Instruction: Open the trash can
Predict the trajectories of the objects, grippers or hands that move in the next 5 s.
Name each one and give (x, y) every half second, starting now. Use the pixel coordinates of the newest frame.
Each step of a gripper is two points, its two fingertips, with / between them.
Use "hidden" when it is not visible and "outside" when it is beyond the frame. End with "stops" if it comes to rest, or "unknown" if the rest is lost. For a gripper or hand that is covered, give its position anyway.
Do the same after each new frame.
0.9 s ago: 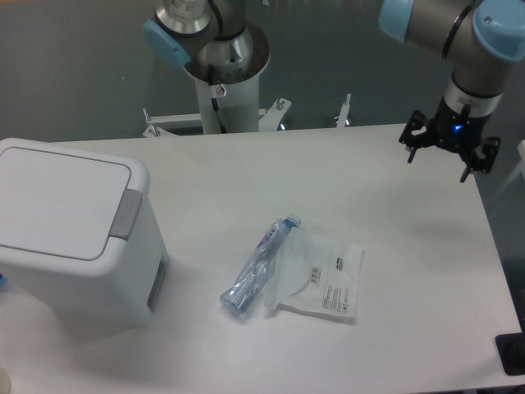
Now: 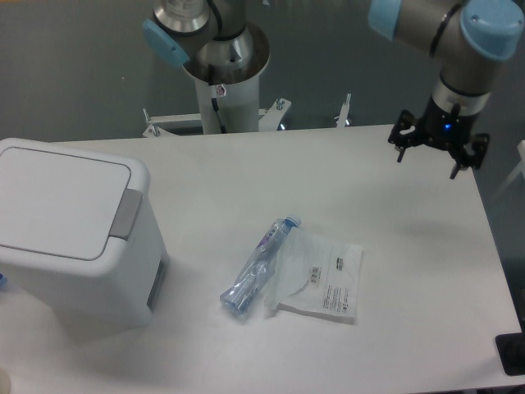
gripper: (452, 173)/(402, 159) (413, 165)/(363, 162) (357, 206)/(304, 204) (299, 224)/(244, 220) (261, 228)/(204, 221) (209, 224)/(147, 212) (181, 230)/(120, 216) (184, 232)/(124, 218) (188, 232)/(128, 219) (193, 232)/(134, 220) (219, 217)/(155, 205)

